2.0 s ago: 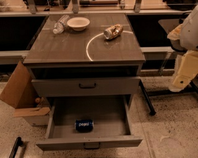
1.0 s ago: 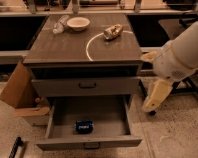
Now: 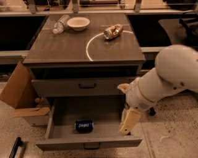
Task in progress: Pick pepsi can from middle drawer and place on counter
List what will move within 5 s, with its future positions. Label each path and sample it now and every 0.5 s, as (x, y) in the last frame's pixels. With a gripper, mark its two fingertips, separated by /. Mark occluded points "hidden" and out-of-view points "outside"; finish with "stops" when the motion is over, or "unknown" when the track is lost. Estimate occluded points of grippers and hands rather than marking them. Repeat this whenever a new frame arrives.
robot gripper: (118, 87)/(121, 134) (112, 101)/(110, 142) (106, 108)/(100, 145) (104, 107)/(99, 142) (101, 106)/(96, 139) (97, 104)/(92, 135) (93, 104)/(88, 133) (90, 105)/(86, 133) (87, 106)/(84, 133) (85, 108)/(82, 133) (84, 111)/(81, 133)

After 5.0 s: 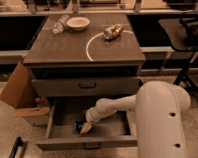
blue Pepsi can: (84, 127) (85, 125) (84, 122) (85, 119) (92, 117) (91, 111) (90, 101) (91, 92) (93, 84) (97, 67) (99, 53)
robot gripper: (84, 111)/(81, 133) (83, 118)/(82, 129) (82, 116)/(82, 128) (82, 112)/(84, 126) (89, 110)/(92, 125) (88, 104)/(91, 119) (86, 93)/(90, 108) (86, 84)/(92, 100) (88, 75)/(95, 92) (93, 59)/(98, 75) (93, 44)/(97, 60)

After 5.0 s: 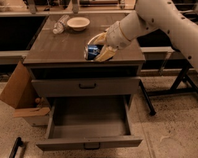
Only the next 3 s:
blue Pepsi can: (99, 53) (94, 48) (90, 44) (85, 41) (78, 40) (73, 41) (71, 43)
robot gripper: (93, 44)/(97, 60) (90, 40)/(92, 55) (86, 36)/(87, 50) (81, 33)/(81, 46) (74, 33)/(74, 46) (70, 33)/(69, 46) (69, 32)/(68, 48)

